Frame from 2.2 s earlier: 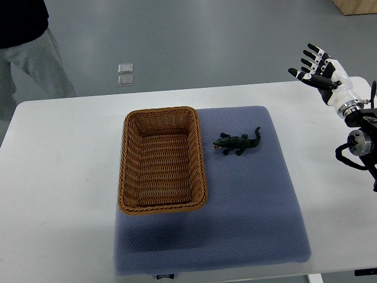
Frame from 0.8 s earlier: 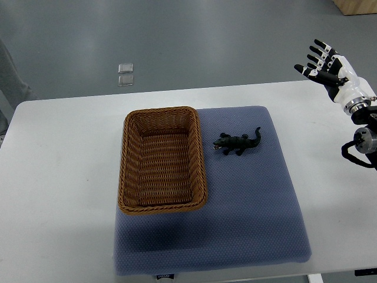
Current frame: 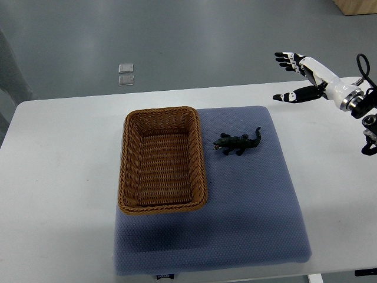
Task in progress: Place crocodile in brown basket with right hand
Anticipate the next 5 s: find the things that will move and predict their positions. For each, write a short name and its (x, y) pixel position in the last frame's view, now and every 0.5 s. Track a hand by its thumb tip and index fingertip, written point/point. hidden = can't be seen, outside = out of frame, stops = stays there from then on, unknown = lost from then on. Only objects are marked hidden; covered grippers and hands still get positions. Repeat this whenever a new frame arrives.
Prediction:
dark green toy crocodile: (237, 143) (237, 143) (237, 143) (237, 143) (237, 143) (237, 143) (237, 143) (237, 144) (241, 139) (244, 129) (227, 121)
white and black robot hand: (273, 97)/(275, 54) (266, 124)/(236, 93) (262, 136)/(228, 108) (257, 146)/(227, 117) (253, 155)/(226, 126) (252, 154)/(227, 129) (251, 153)/(229, 132) (250, 152)/(231, 136) (254, 147)/(235, 132) (257, 137)/(239, 121) (241, 128)/(223, 112)

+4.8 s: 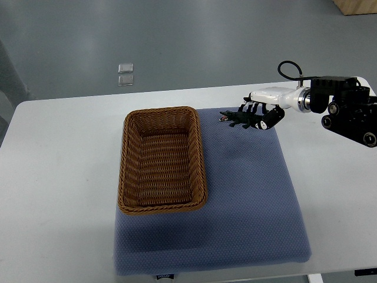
dark green toy crocodile: (243, 118) (201, 126) (160, 134) (145, 142) (149, 152) (153, 159) (157, 164) stops
white and black robot hand: (257, 126)/(240, 110) (217, 133)/(197, 116) (178, 140)/(155, 121) (164, 148)/(139, 131) (167, 157)/(142, 143) (171, 163)/(145, 151) (176, 163)/(147, 152) (183, 156)/(147, 137) (190, 116)/(167, 77) (217, 88)/(221, 51) (239, 87)/(252, 61)

